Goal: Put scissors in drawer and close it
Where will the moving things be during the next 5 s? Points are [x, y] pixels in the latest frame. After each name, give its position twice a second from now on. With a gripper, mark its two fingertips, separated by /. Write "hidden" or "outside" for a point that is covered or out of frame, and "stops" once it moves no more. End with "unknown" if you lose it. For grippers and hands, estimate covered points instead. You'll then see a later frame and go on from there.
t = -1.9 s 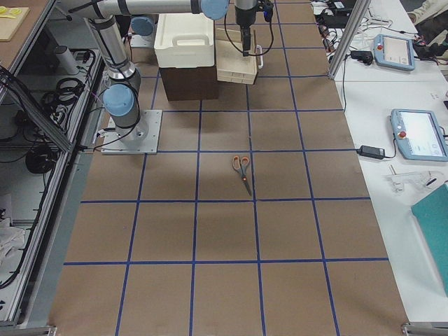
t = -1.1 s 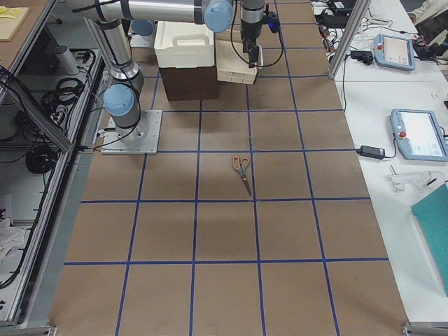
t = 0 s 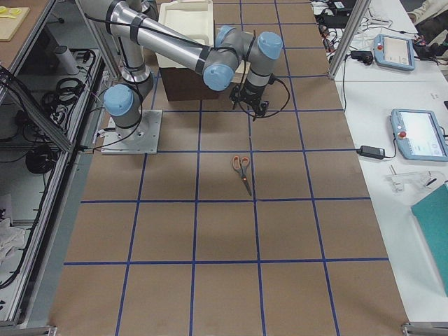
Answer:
robot's right gripper: [235, 109]/[253, 120] [240, 137]/[260, 142] [227, 151]/[247, 154] [228, 164]/[248, 164] [228, 172]/[246, 168] [229, 174]/[249, 171] stops

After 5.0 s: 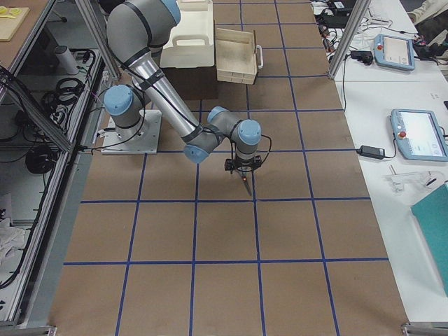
orange-handled scissors: [242, 172] [242, 172] [242, 172] [242, 172] [243, 173] [244, 174] [246, 171] [251, 164] [255, 153] [255, 133] [255, 111]
robot's right gripper: [232, 172]/[251, 170] [231, 173]/[250, 171] [232, 173]/[249, 172] [232, 174]/[249, 172] [234, 175]/[247, 174] [237, 175]/[245, 175] [243, 176]/[250, 175] [247, 170]/[254, 170] [251, 156]/[258, 156] [254, 133]/[262, 134] [253, 112]/[260, 114]

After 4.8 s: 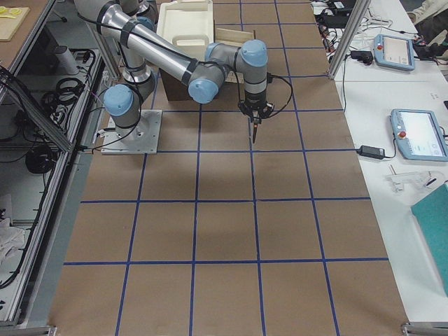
orange-handled scissors: [255, 120] [255, 91] [255, 64] [251, 54] [248, 47] [247, 46] [245, 45] [243, 44] [241, 42] stops
robot's right gripper: [253, 120]/[260, 121] [254, 92]/[261, 94] [253, 70]/[259, 72] [250, 56]/[256, 57] [246, 52]/[252, 54] [245, 51]/[251, 52] [243, 49]/[249, 51] [243, 49]/[248, 50] [240, 47]/[246, 48] [237, 46]/[243, 47] [237, 49]/[243, 49]

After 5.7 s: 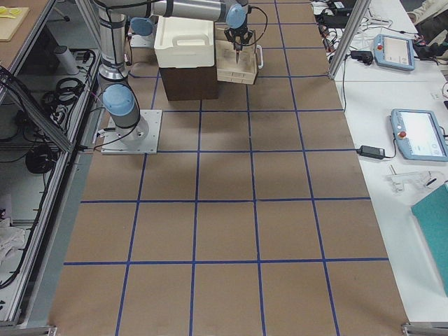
orange-handled scissors: [238, 45] [237, 46] [236, 48] [235, 50] [236, 52] stops
robot's left gripper: outside outside outside outside outside outside outside outside [257, 9]/[259, 18] [264, 32]/[269, 42] [268, 48]/[272, 58]
robot's right gripper: [235, 50]/[241, 50] [233, 50]/[239, 51] [232, 52]/[238, 52] [232, 54]/[238, 55] [232, 55]/[238, 56] [228, 49]/[240, 50] [229, 37]/[246, 39] [233, 37]/[247, 45] [238, 45]/[245, 57] [242, 50]/[243, 63] [243, 52]/[243, 66]

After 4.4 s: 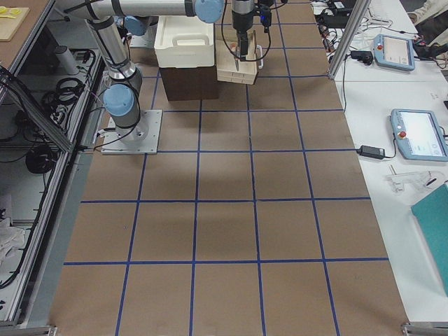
wooden drawer with white handle: [237, 56] [237, 56] [237, 56] [237, 56] [235, 55] [231, 54] [222, 54] [214, 54] [206, 53] [202, 53] [200, 53]
robot's left gripper: [263, 29]/[268, 39] [268, 46]/[272, 56] [269, 55]/[273, 65] [265, 58]/[267, 69] [259, 54]/[261, 66] [253, 51]/[256, 62] [244, 50]/[248, 61] [234, 50]/[237, 61] [227, 49]/[230, 61] [222, 50]/[224, 62] [219, 51]/[221, 63]

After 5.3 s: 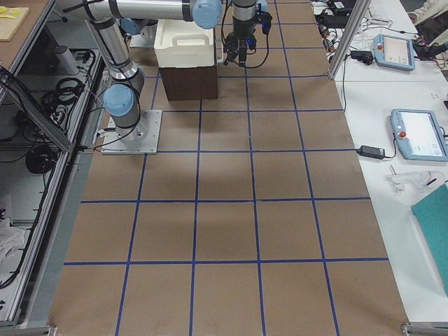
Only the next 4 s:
robot's left gripper: [222, 53]/[224, 64] [237, 49]/[239, 59] [244, 20]/[244, 30] outside/[237, 5] outside outside outside outside outside

